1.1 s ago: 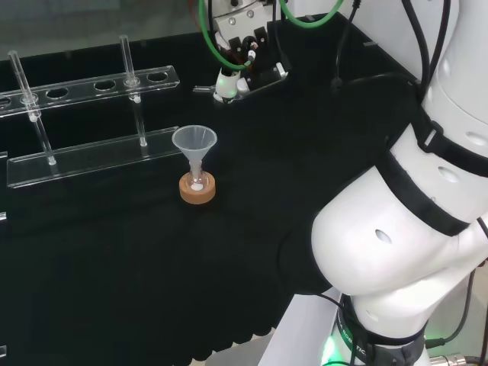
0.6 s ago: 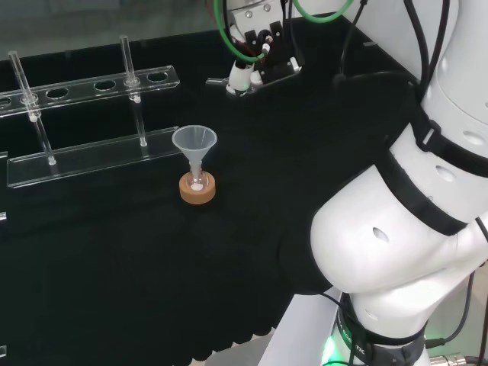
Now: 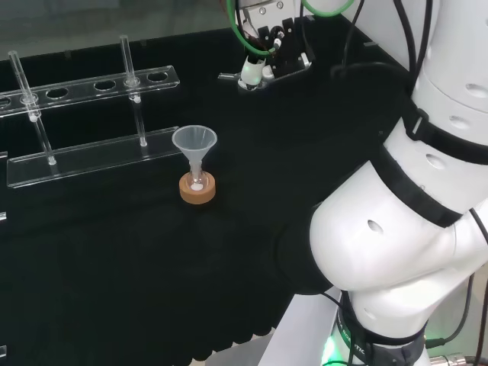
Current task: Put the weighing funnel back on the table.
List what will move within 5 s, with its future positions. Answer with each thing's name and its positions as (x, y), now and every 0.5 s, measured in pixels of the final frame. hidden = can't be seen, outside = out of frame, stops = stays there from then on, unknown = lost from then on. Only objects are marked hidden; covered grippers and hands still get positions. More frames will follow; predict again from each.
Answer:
glass weighing funnel: (244, 82) (244, 82) (237, 95) (233, 109) (233, 116) (233, 123) (232, 127) (231, 130) stops
robot's hand: (257, 80) (256, 82) (247, 95) (242, 108) (240, 118) (240, 123) (240, 126) (239, 130) stops

